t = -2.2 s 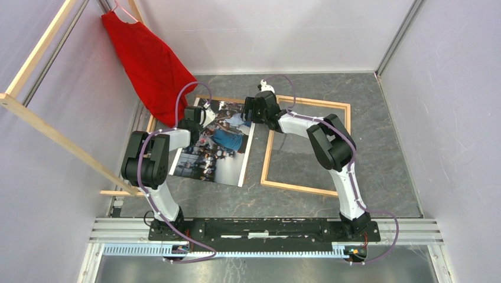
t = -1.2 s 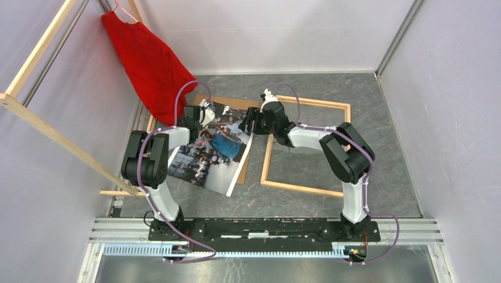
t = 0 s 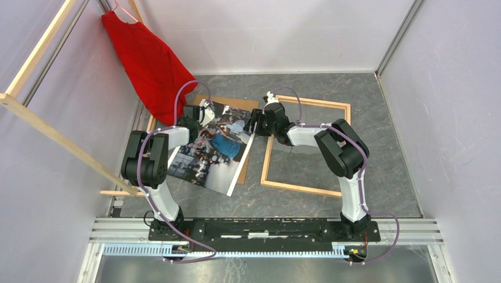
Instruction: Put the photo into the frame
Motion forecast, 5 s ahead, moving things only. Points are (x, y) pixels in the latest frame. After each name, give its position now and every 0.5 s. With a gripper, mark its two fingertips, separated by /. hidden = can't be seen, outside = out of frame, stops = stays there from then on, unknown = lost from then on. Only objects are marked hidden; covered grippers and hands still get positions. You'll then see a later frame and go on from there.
printed photo: (213, 145) (215, 141) (238, 128) (332, 96) (349, 139) (342, 158) (331, 153) (322, 152) (313, 149) (308, 147) (309, 147)
robot's left gripper: (180, 127)/(186, 133) (178, 127)/(185, 133) (175, 125)/(186, 135) (179, 129)/(190, 138) (180, 131)/(191, 140) (179, 132)/(194, 144) stops
robot's right gripper: (245, 128)/(256, 129) (253, 128)/(253, 128) (262, 98)/(262, 98) (360, 70)/(360, 70) (322, 98)/(322, 98) (308, 128)/(308, 128) (301, 114)/(301, 114) (304, 112)/(304, 112) (298, 104)/(298, 104) stops

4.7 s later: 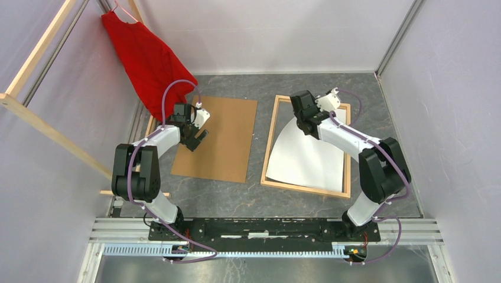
brown backing board: (218, 138) (218, 138) (218, 138) (218, 138) (217, 138) (216, 138) (216, 137) (217, 137) (208, 132) (210, 128) (221, 125)
robot's left gripper: (176, 133)/(192, 145) (176, 133)/(192, 145) (175, 133)/(191, 145) (175, 134)/(191, 146) (160, 125)/(178, 136) (154, 127)/(172, 137) (165, 126)/(182, 137) (166, 127)/(182, 137) (164, 127)/(181, 137) (169, 126)/(186, 137) (178, 129)/(193, 141)
robot's right gripper: (304, 110)/(304, 110) (299, 108)/(299, 108) (297, 109)/(299, 109) (285, 103)/(302, 111) (263, 109)/(281, 114) (241, 135)/(259, 138) (237, 138)/(255, 143) (235, 135)/(251, 143) (232, 122)/(241, 132) (220, 121)/(226, 130) (234, 133)/(235, 134)

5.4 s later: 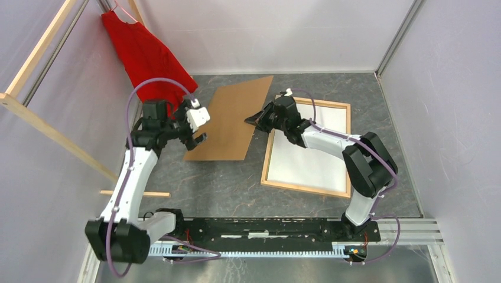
brown backing board: (229, 122) (226, 111) (224, 113) (225, 112) (228, 118) (231, 125) (230, 122) (232, 106) (246, 98) (275, 112) (302, 126)
robot's left gripper: (196, 116)/(206, 137) (206, 139)/(207, 162) (204, 129)/(205, 133) (204, 124)/(204, 124) (206, 122)/(206, 122) (206, 127)/(206, 127) (205, 124)/(205, 124) (195, 69)/(208, 95) (184, 59)/(204, 81) (195, 87)/(210, 105) (218, 109)/(228, 125)
robot's right gripper: (246, 120)/(246, 120) (245, 111)/(245, 111) (246, 114)/(246, 114) (255, 112)/(262, 118) (275, 128)/(284, 105) (261, 136)/(264, 117) (257, 125)/(257, 125) (252, 108)/(252, 108) (273, 88)/(273, 88) (313, 99)/(313, 99) (332, 112)/(332, 112)

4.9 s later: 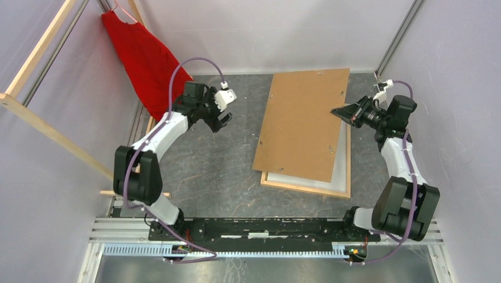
printed photo: (309, 145) (309, 145) (309, 145) (309, 145) (309, 145) (303, 142) hidden hidden (266, 142) stops
brown backing board: (302, 125) (304, 133) (311, 134) (313, 139) (308, 143) (303, 145) (287, 144) (276, 142) (273, 140) (271, 136) (266, 139)
wooden picture frame: (309, 145) (309, 145) (309, 145) (309, 145) (309, 145) (303, 142) (285, 139) (271, 140) (266, 142) stops
robot's left gripper: (216, 107)/(226, 124) (234, 115)/(243, 131) (252, 115)/(261, 128) (267, 118)/(276, 128) (267, 124)/(275, 132) (263, 124)/(270, 130) (243, 123)/(250, 129) (227, 125)/(232, 132) (217, 111)/(227, 125) (208, 119)/(217, 132) (208, 122)/(218, 134)
robot's right gripper: (332, 111)/(332, 111) (335, 121)/(335, 121) (351, 108)/(351, 108) (342, 125)/(342, 125) (337, 131)/(337, 131) (334, 132)/(334, 132) (316, 129)/(316, 129) (308, 127)/(308, 127) (301, 123)/(301, 123) (298, 119)/(298, 119) (292, 123)/(292, 123)

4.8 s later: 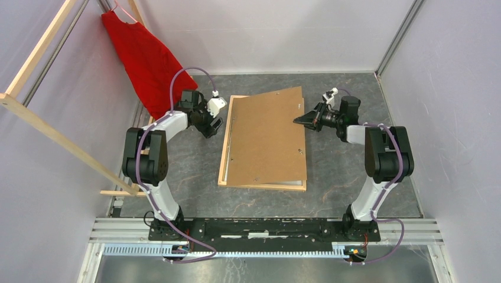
robot's left gripper: (207, 121)/(216, 133) (211, 123)/(221, 135) (211, 123)/(221, 135) (213, 124)/(222, 136) (215, 123)/(224, 136) (215, 123)/(224, 136) (215, 123)/(224, 136) (209, 122)/(219, 135) (215, 129)/(223, 138) (220, 138)/(223, 142) (221, 139)/(224, 141)
robot's right gripper: (294, 121)/(294, 121) (291, 122)/(291, 122) (294, 120)/(294, 120) (294, 121)/(294, 121) (291, 120)/(291, 120) (290, 122)/(293, 126) (286, 121)/(302, 127) (299, 109)/(317, 112) (258, 135)/(269, 133) (234, 159)/(241, 156) (230, 158)/(237, 155)

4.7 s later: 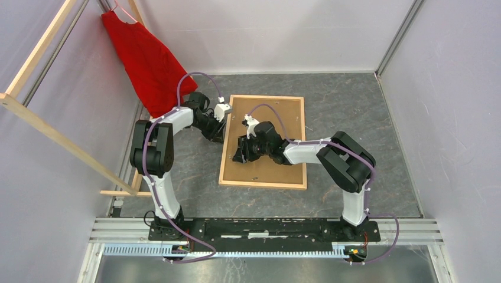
robot's right gripper: (233, 159)/(240, 156) (230, 157)/(236, 155) (227, 157)/(232, 155) (225, 158)/(230, 156) (224, 157)/(228, 156) (225, 160)/(231, 158) (223, 162)/(230, 160) (223, 160)/(229, 159) stops

